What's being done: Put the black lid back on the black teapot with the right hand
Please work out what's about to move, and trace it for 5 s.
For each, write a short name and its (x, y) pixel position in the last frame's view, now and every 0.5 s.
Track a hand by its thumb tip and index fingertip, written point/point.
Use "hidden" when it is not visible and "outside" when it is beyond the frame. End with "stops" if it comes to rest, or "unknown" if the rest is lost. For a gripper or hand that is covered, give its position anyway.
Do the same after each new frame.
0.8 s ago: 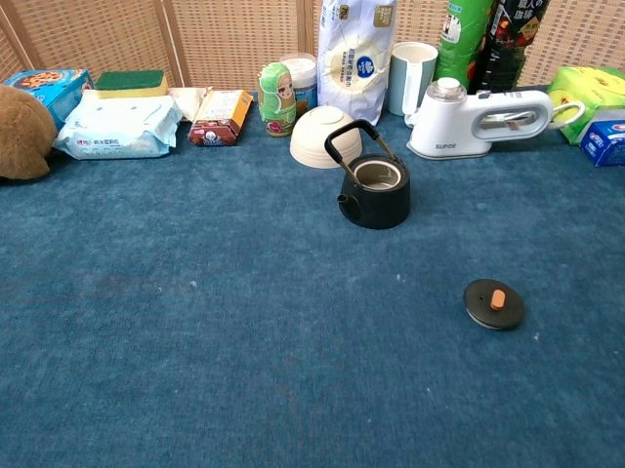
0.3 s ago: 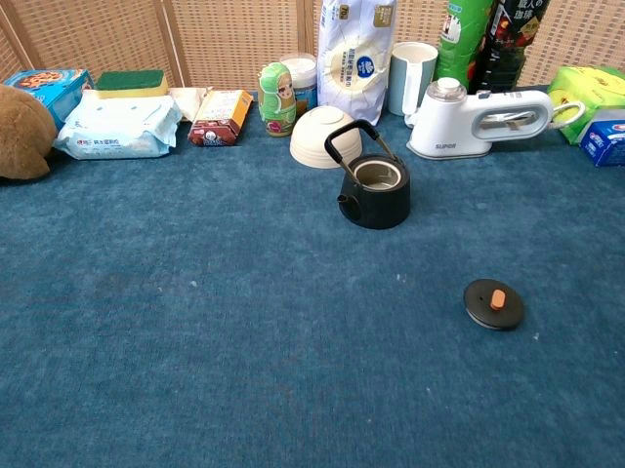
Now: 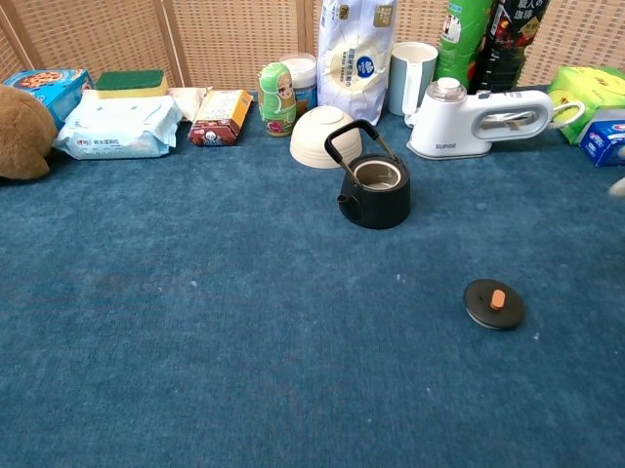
black teapot lid with orange knob: (494, 304) (494, 304) (494, 304) (494, 304) (494, 304) (492, 306) (481, 281) (457, 212) (434, 173) (417, 165) (403, 166)
right robot hand: (623, 312)/(610, 193) (564, 331)/(513, 239) (533, 335)/(479, 258) (523, 335)/(474, 264) (518, 337)/(475, 275) (510, 333)/(473, 281) (498, 308)/(461, 256) (471, 238)/(442, 189) (445, 197)/(425, 154) (425, 186)/(412, 147) (408, 186)/(400, 149)

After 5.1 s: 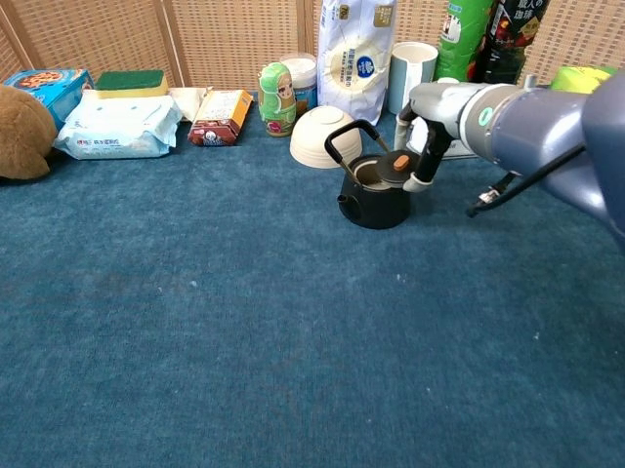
black teapot lid with orange knob: (400, 168) (383, 166) (369, 168) (373, 172) stops
right robot hand: (404, 187)/(397, 150) (387, 184)/(382, 148) (368, 185)/(366, 149) (359, 173)/(356, 107) (355, 156)/(351, 73) (348, 171)/(345, 81) (344, 170)/(344, 78) (347, 164)/(349, 71) (344, 166)/(345, 77) (330, 139)/(325, 38) (448, 102)/(460, 0)

